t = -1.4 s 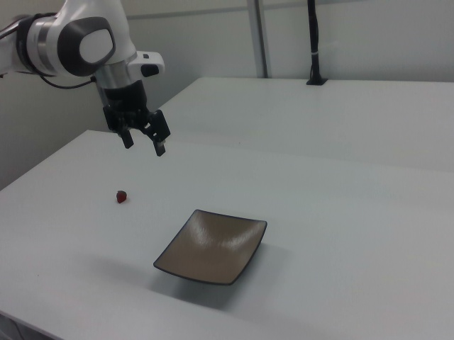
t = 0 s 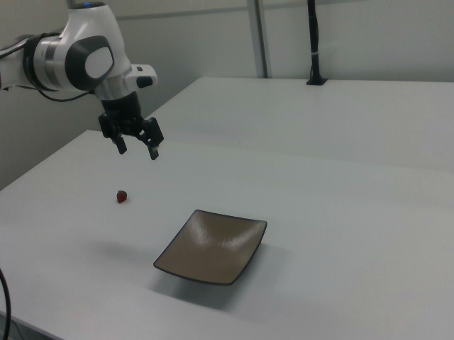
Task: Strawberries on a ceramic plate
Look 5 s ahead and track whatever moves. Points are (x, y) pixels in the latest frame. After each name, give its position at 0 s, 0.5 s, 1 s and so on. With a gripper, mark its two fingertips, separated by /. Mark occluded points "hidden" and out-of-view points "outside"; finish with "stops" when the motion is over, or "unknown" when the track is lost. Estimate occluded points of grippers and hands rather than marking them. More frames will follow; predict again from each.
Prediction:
red strawberry: (121, 196) (121, 196) (121, 196) (121, 196) (121, 196) (121, 196) (121, 181) (120, 164) (122, 150) (137, 158) (155, 171)
gripper: (155, 158)/(126, 153) (134, 152)/(106, 148) (128, 165)/(103, 160) (129, 181)/(104, 176) (133, 192)/(109, 189) (134, 199)/(113, 197) (129, 198)/(121, 198) (129, 181)/(121, 180) (127, 153)/(118, 152) (133, 152)/(121, 152) (168, 179)/(155, 179)

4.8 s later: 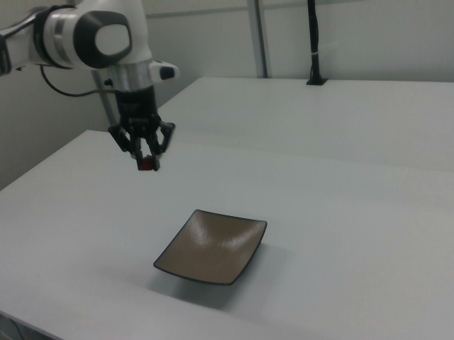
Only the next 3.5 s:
red strawberry: (147, 163) (172, 189) (197, 215) (213, 239) (221, 254) stops
gripper: (157, 170)/(144, 169) (187, 194)/(173, 194) (211, 217)/(198, 217) (221, 242)/(208, 243) (238, 225)/(202, 225) (218, 164)/(183, 161) (188, 152)/(157, 147) (164, 155)/(133, 151)

